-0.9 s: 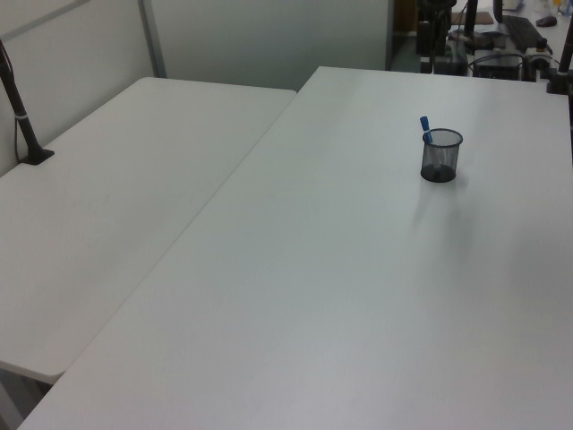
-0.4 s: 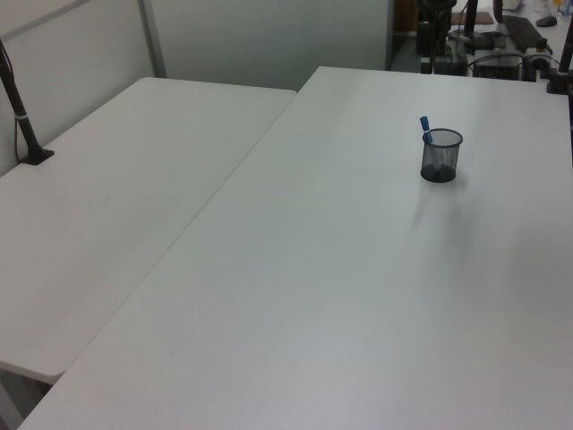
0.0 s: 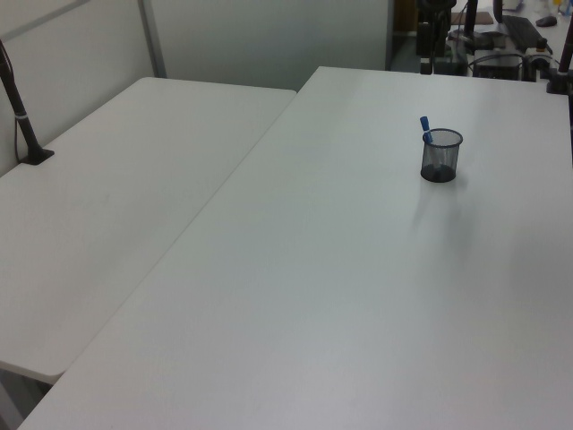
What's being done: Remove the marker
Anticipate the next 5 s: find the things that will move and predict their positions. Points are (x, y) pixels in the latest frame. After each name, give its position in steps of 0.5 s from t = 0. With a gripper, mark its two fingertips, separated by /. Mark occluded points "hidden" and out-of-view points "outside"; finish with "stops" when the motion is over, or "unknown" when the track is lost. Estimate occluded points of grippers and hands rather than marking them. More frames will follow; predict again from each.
blue and white marker: (431, 147) (431, 147) (431, 147) (431, 147) (433, 147) (430, 136) (425, 107) (413, 152) (421, 209) (421, 231) (406, 232)
gripper: (439, 58)/(427, 74) (436, 72)/(431, 89) (430, 98)/(426, 113) (428, 114)/(425, 127) (425, 121)/(424, 126) (425, 113)/(424, 117) (428, 61)/(427, 64) (402, 127)/(401, 129) (399, 198)/(398, 202) (385, 224)/(384, 228) (370, 203)/(363, 223)

